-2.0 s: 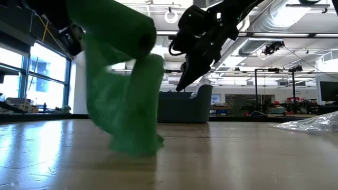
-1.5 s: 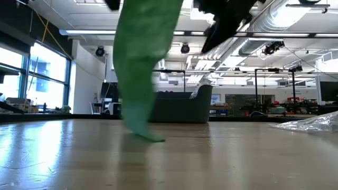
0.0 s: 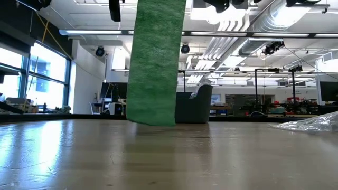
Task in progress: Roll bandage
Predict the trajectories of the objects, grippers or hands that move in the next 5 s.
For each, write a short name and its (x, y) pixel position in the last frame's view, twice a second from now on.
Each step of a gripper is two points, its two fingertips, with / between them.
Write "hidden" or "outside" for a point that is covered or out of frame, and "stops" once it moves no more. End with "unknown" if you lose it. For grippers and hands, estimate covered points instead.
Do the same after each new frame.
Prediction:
green bandage roll: (155, 59) (157, 60) (162, 60) (156, 61) (153, 62) (149, 62) (158, 50) (156, 51) (179, 47) (183, 49) (189, 50)
robot's left gripper: outside outside outside outside outside outside outside outside outside (184, 10)/(184, 10) (184, 12)/(184, 12)

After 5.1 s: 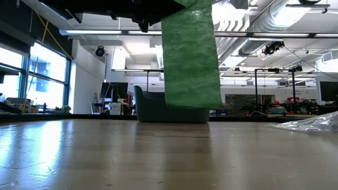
green bandage roll: (190, 51) (196, 51) (201, 51) (207, 51) (204, 53) (201, 56) (192, 63) (175, 79) (158, 94) (165, 103) (186, 77)
robot's left gripper: (184, 11)/(184, 10) (174, 17)/(175, 12) outside outside outside outside outside (152, 59)/(152, 59) (147, 68)/(147, 68) (144, 68)/(144, 68) (143, 67)/(144, 67)
robot's right gripper: outside outside outside outside outside outside outside (218, 58)/(207, 64) (171, 118)/(163, 116) (193, 135)/(192, 135) (222, 74)/(222, 74)

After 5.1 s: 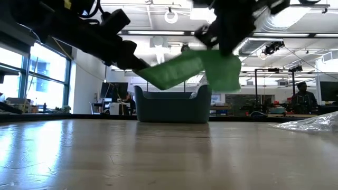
green bandage roll: (190, 70) (182, 41) (182, 42) (189, 36) (193, 30) (189, 35) (193, 34) (193, 32) (191, 32) (201, 34) (213, 29)
robot's left gripper: (143, 66)/(144, 66) (156, 53)/(157, 53) (155, 58)/(155, 58) (149, 54)/(150, 53) (152, 51)/(153, 51) (163, 58)/(164, 58) (176, 48)/(176, 47) (171, 34)/(172, 34) (166, 44)/(166, 44) (175, 54)/(176, 54) (198, 27)/(198, 27)
robot's right gripper: (225, 56)/(225, 56) (202, 9)/(202, 9) (199, 12)/(199, 12) outside outside outside (206, 9)/(206, 9) (221, 4)/(221, 4) outside outside (208, 5)/(208, 5)

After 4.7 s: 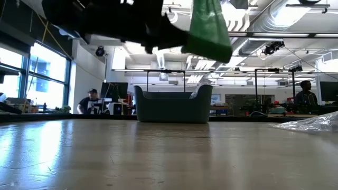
green bandage roll: (208, 35) (215, 25) (218, 24) (220, 23) (220, 23) (209, 29) (199, 36) (191, 29) (186, 22) (187, 23) (191, 26)
robot's left gripper: (191, 42)/(191, 42) (199, 22)/(199, 21) (199, 23)/(199, 22) (201, 9)/(201, 9) (201, 3)/(201, 2) (201, 4)/(201, 3) (199, 4)/(200, 4) outside outside outside outside
robot's right gripper: outside (213, 20)/(213, 20) (219, 27)/(219, 27) (220, 36)/(220, 36) (214, 63)/(214, 63) (217, 53)/(216, 57) (247, 16)/(236, 25) outside outside outside outside

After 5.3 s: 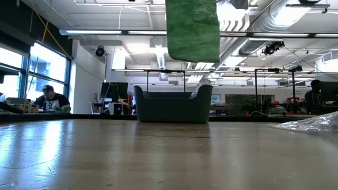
green bandage roll: (193, 27) (200, 21) (204, 16) (204, 16) (206, 18) (209, 20) (213, 18) (203, 18) (196, 14) (196, 14) (200, 17)
robot's left gripper: outside (165, 2)/outside outside outside outside outside outside outside outside (174, 13)/(175, 7) outside

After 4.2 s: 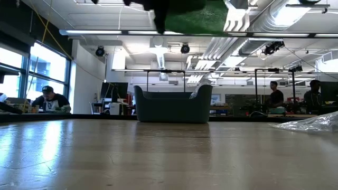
green bandage roll: (194, 12) (198, 15) (201, 18) (203, 22) (200, 26) (193, 34) (177, 54) (145, 93) (121, 112) stops
robot's left gripper: (207, 2)/outside outside outside outside outside outside outside (134, 71)/(134, 71) (110, 96)/(110, 96) stops
robot's right gripper: outside outside outside outside outside outside outside/(237, 1) (219, 18)/(209, 25) (172, 77)/(164, 79) (163, 101)/(154, 101) (138, 108)/(131, 107)

